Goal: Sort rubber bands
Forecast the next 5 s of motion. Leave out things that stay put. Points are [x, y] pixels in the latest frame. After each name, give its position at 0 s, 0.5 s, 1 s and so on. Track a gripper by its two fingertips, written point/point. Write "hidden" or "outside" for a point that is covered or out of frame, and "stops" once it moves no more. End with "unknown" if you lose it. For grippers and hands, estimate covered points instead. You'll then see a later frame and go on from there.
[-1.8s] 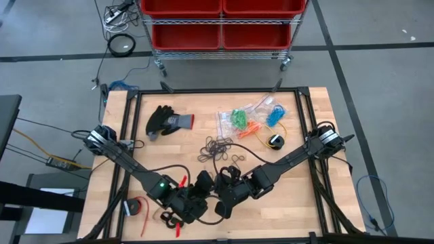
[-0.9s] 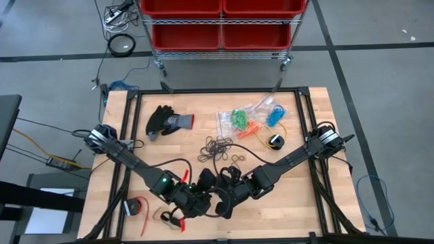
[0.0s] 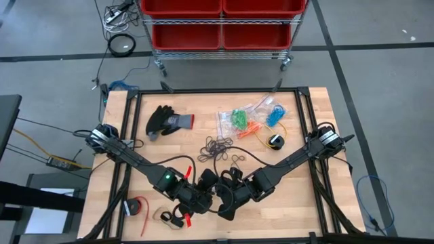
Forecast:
robot's left gripper: [214, 193]/[210, 198] [214, 190]/[211, 195] [218, 188]/[214, 194] [218, 195]/[214, 200] [220, 194]/[216, 199] [221, 196]/[217, 201] [218, 194]/[214, 199] [218, 188]/[214, 193] [218, 185]/[214, 189] [215, 192]/[212, 196] [217, 202]/[213, 206]
robot's right gripper: [217, 192]/[217, 192] [213, 192]/[213, 192] [215, 193]/[215, 193] [221, 193]/[221, 193] [221, 199]/[221, 199] [219, 201]/[219, 201] [219, 201]/[219, 201] [220, 204]/[220, 204] [222, 209]/[222, 209] [227, 206]/[227, 206] [226, 207]/[226, 207]

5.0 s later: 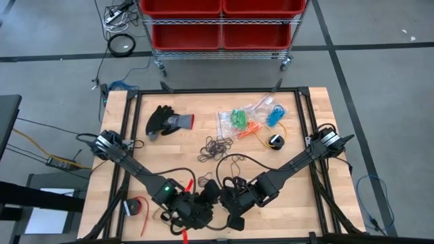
robot's left gripper: [217, 202]/[213, 206] [222, 201]/[217, 206] [221, 203]/[216, 207] [220, 204]/[216, 208] [225, 200]/[221, 204] [219, 192]/[216, 196] [216, 190]/[212, 194] [216, 193]/[212, 197] [215, 193]/[212, 197] [214, 185]/[211, 189] [216, 184]/[213, 188]
robot's right gripper: [226, 207]/[226, 207] [227, 207]/[227, 207] [227, 207]/[227, 207] [226, 207]/[226, 207] [224, 205]/[224, 205] [222, 200]/[222, 200] [221, 198]/[221, 198] [220, 197]/[220, 197] [215, 192]/[215, 192] stops

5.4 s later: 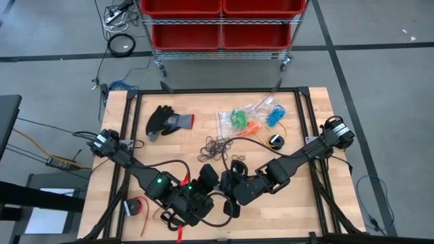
clear plastic zip bag: [210, 186] [210, 186] [210, 186] [210, 185] [211, 183] [211, 180] [212, 177] hidden hidden hidden hidden
robot's left gripper: [218, 182]/[216, 186] [213, 189]/[210, 194] [215, 190]/[213, 194] [217, 195]/[214, 200] [221, 195]/[218, 199] [218, 187]/[215, 191] [220, 186]/[217, 190] [221, 189]/[218, 193] [219, 190]/[217, 195] [220, 187]/[218, 191] [220, 183]/[220, 184]

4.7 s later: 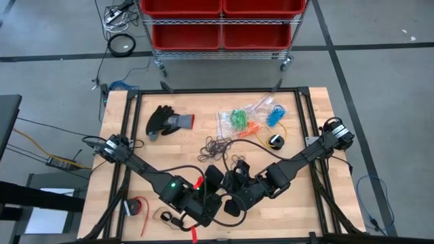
clear plastic zip bag: hidden hidden [218, 179] [219, 179] [219, 178] [216, 178] [215, 173] [216, 160] stops
robot's left gripper: [220, 185]/[219, 187] [220, 183]/[220, 183] [218, 186]/[218, 186] [219, 191]/[219, 191] [215, 192]/[215, 193] [213, 190]/[213, 190] [212, 192]/[212, 192] [209, 183]/[209, 186] [205, 184]/[206, 186] [194, 179]/[195, 182] [194, 180]/[195, 183]
robot's right gripper: [220, 185]/[220, 185] [221, 182]/[221, 182] [222, 175]/[222, 175] [225, 167]/[225, 167] [226, 165]/[226, 165] [219, 171]/[219, 170] [221, 164]/[221, 164] [227, 160]/[227, 160] [233, 157]/[233, 157] stops

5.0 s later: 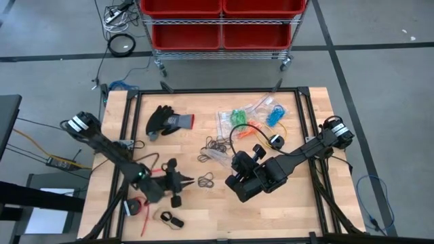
clear plastic zip bag: [217, 159] [217, 158] [216, 157] [216, 157] [215, 160] [215, 166] [215, 171] stops
robot's left gripper: [194, 180]/[195, 183] [190, 172]/[191, 174] [191, 169]/[192, 171] [192, 168]/[192, 170] [193, 164]/[193, 167] [207, 178]/[206, 181] [205, 170]/[203, 177] [212, 171]/[206, 181] [215, 169]/[209, 179] [215, 169]/[210, 175] [219, 180]/[214, 186]
robot's right gripper: [234, 160]/[234, 160] [233, 159]/[233, 159] [231, 159]/[231, 159] [231, 160]/[231, 160] [231, 162]/[231, 162] [230, 168]/[230, 168] [230, 171]/[230, 171] stops

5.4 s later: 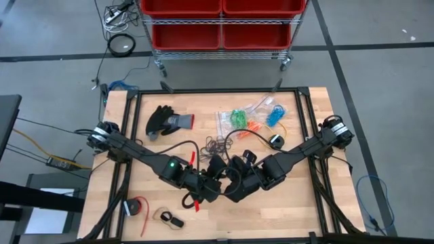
clear plastic zip bag: [218, 173] [218, 172] [218, 172] [218, 171] [217, 169] [217, 169] [216, 170] [214, 173] [213, 176] [211, 181] [210, 189]
robot's left gripper: [226, 176]/[221, 182] [227, 174]/[223, 180] [221, 172]/[217, 178] [225, 173]/[221, 180] [225, 175]/[222, 182] [216, 169]/[212, 176] [208, 166]/[205, 171] [206, 177]/[205, 177] [209, 189]/[209, 189] [203, 192]/[203, 192] [200, 194]/[200, 194]
robot's right gripper: [228, 172]/[228, 172] [228, 172]/[228, 172] [228, 172]/[228, 172] [228, 171]/[228, 171] [227, 169]/[227, 169] [226, 170]/[226, 170] [227, 174]/[227, 174] [226, 176]/[226, 176] [218, 177]/[218, 177] [218, 179]/[221, 173] [233, 176]/[236, 171]

